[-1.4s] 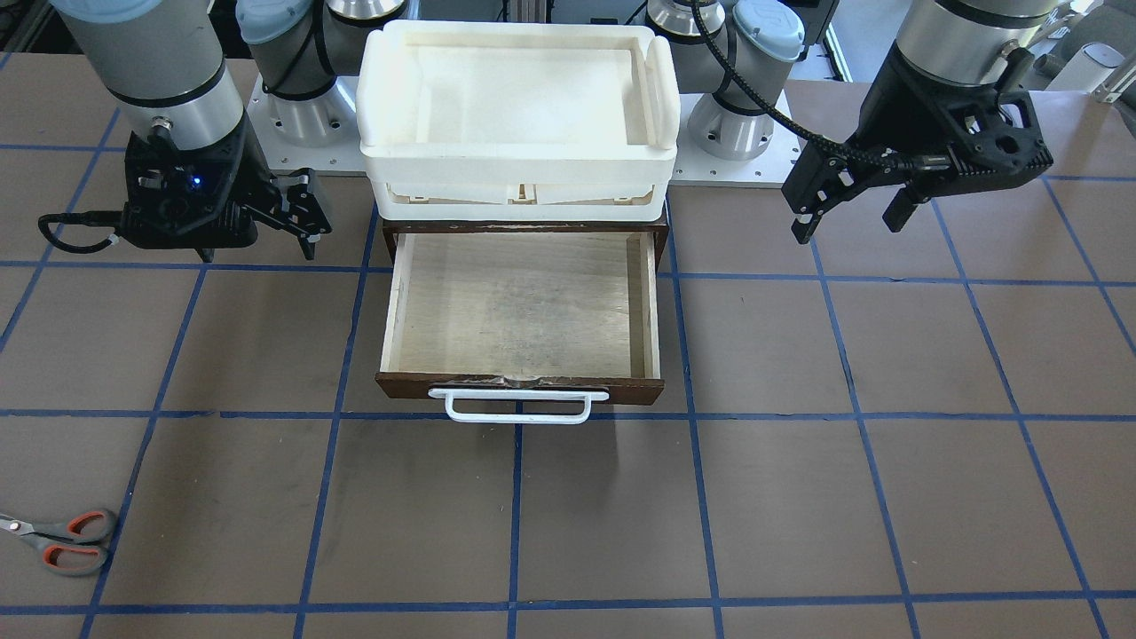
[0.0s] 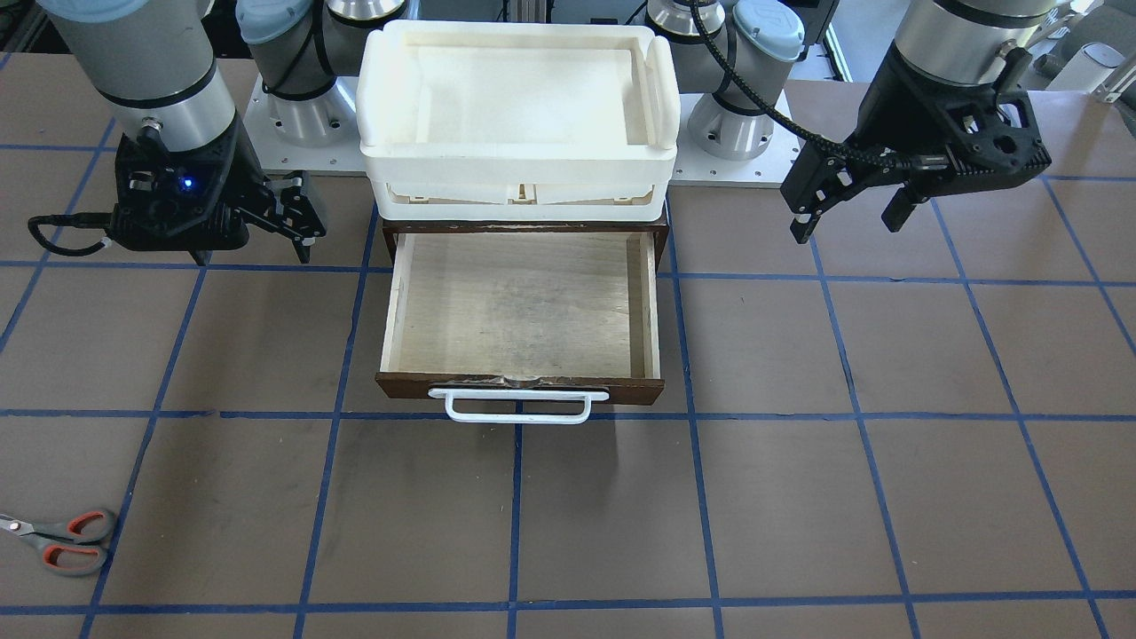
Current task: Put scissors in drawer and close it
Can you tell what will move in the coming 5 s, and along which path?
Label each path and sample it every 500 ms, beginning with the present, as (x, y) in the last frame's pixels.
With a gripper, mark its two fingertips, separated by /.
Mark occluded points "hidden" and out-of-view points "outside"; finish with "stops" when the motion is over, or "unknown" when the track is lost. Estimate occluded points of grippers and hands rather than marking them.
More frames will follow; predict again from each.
left gripper: (201, 264)/(213, 234) (174, 279)/(188, 248) (147, 294)/(163, 262) (117, 309)/(133, 275) (79, 331)/(95, 297) (61, 388)/(77, 351) (43, 445)/(59, 406) (25, 499)/(42, 458) (7, 535)/(26, 493) (2, 552)/(13, 508) (3, 559)/(15, 516)

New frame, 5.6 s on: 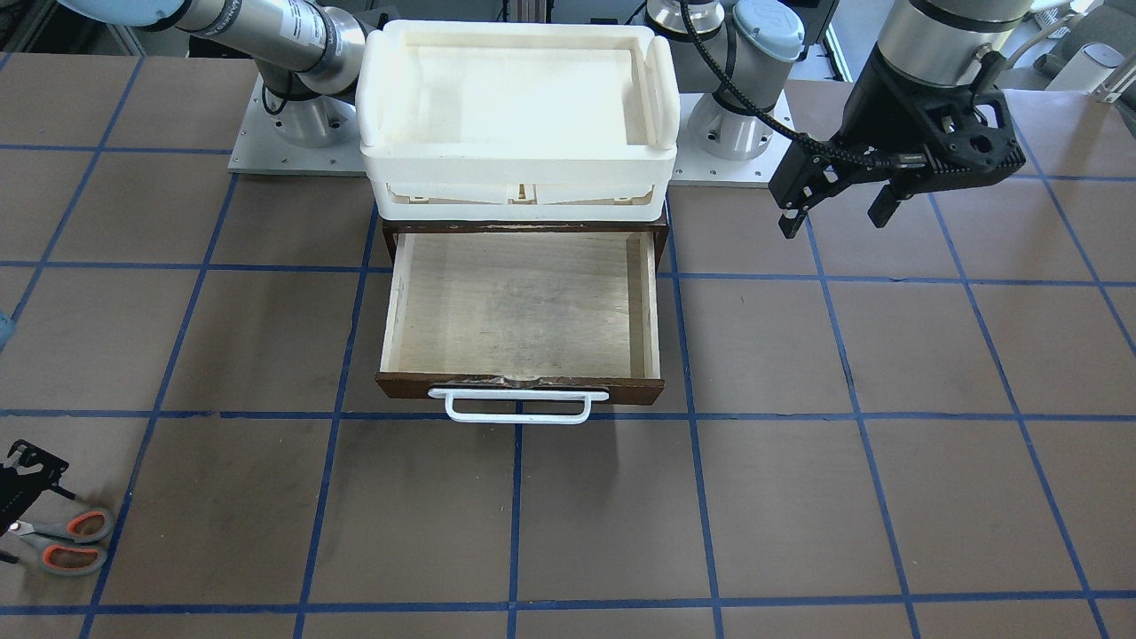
scissors with orange-grey handles: (39, 536) (36, 535) (43, 531) (152, 493) (262, 455) (349, 420) (423, 386) (498, 352) (527, 329) (527, 312) (527, 313)
left gripper: (9, 561)/(25, 520) (9, 548)/(20, 520) (17, 534)/(24, 518) (116, 503)/(122, 487) (214, 473)/(220, 457) (304, 440)/(309, 424) (388, 404)/(392, 389) (472, 369)/(475, 355) (506, 347)/(508, 332) (507, 334)/(509, 319) (508, 332)/(509, 316)

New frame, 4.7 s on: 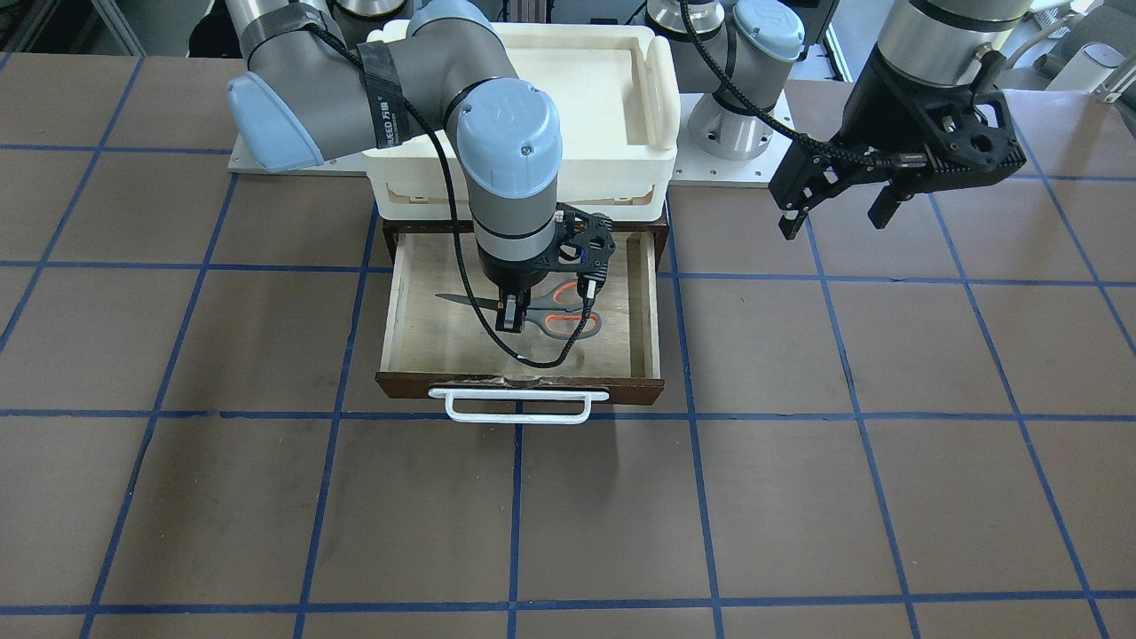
left gripper: (508, 330)/(509, 314) (508, 333)/(509, 317) (508, 337)/(509, 321) (449, 342)/(454, 317) (377, 347)/(386, 311) (275, 335)/(287, 298) (235, 314)/(248, 278) (212, 291)/(226, 257) (208, 262)/(221, 231) (215, 235)/(227, 207) (216, 232)/(229, 205)
right gripper: (877, 227)/(863, 197) (878, 226)/(864, 196) (880, 226)/(866, 195) (872, 270)/(859, 239) (862, 324)/(849, 292) (761, 448)/(753, 412) (689, 494)/(684, 456) (628, 516)/(625, 478) (602, 519)/(600, 480) (600, 508)/(598, 470) (598, 497)/(597, 458)

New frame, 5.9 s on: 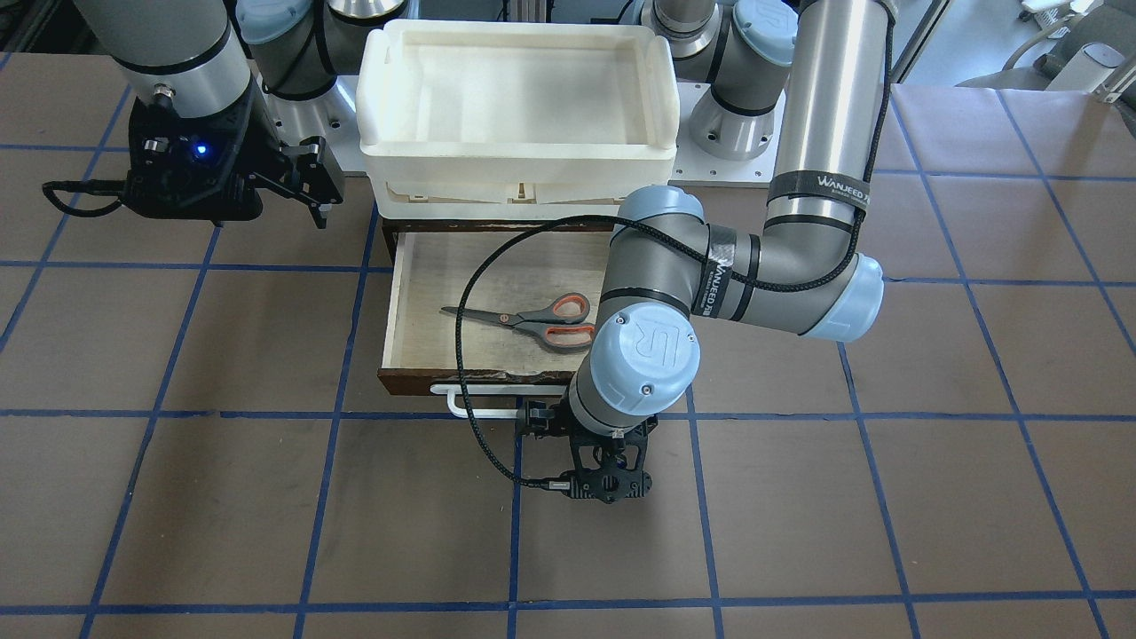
scissors with orange-grey handles: (527, 321) (528, 317) (528, 312) (529, 309) (529, 309) (529, 309) (528, 304) (527, 293) (528, 279) (528, 266) (529, 252)
wooden drawer with white handle: (522, 316) (523, 312) (523, 308) (524, 305) (524, 305) (524, 305) (522, 300) (523, 290) (524, 279) (524, 267) (524, 255)
right gripper: (596, 476)/(595, 438) (602, 473)/(600, 436) (608, 470)/(606, 433) (610, 468)/(609, 431) (602, 466)/(601, 429) (595, 464)/(593, 426) (586, 454)/(585, 417) (585, 440)/(583, 402) (588, 423)/(586, 386) (592, 405)/(590, 369) (596, 388)/(594, 352)

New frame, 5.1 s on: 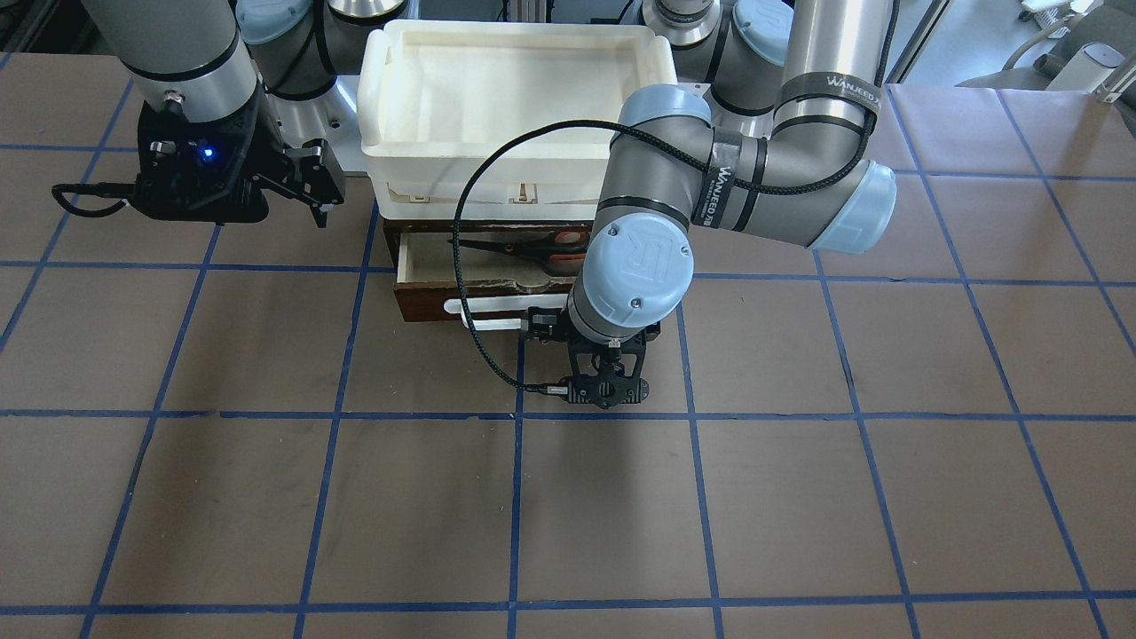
wooden drawer with white handle: (524, 254) (524, 243) (524, 234) (524, 226) (524, 223) stops
right gripper: (596, 385)/(595, 350) (596, 371)/(595, 335) (598, 359)/(597, 325) (600, 351)/(598, 317) (600, 348)/(598, 315) (600, 346)/(598, 312) (596, 344)/(595, 310) (625, 335)/(622, 302) (695, 318)/(689, 285) (766, 301)/(757, 269) (786, 267)/(777, 236)

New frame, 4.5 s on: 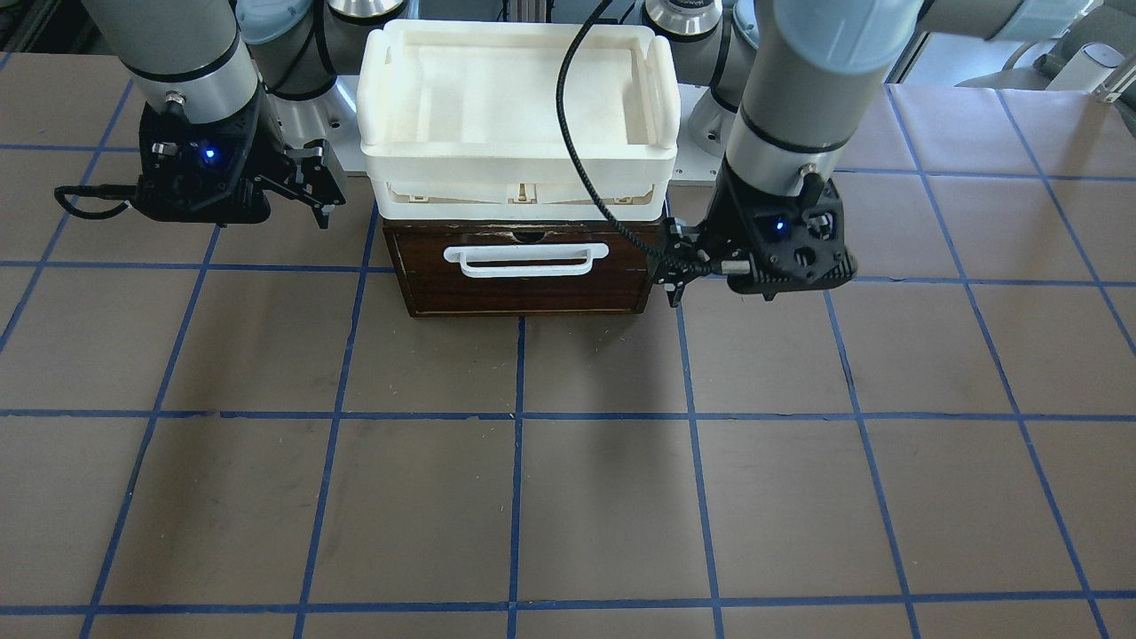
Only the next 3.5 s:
left gripper: (220, 227)/(233, 201) (222, 229)/(234, 202) (224, 231)/(236, 204) (225, 237)/(237, 209) (226, 242)/(239, 213) (228, 246)/(241, 216) stops
right gripper: (769, 300)/(760, 268) (786, 266)/(777, 235) (803, 234)/(794, 204) (808, 231)/(798, 201) (809, 230)/(799, 200) (805, 232)/(795, 202) stops

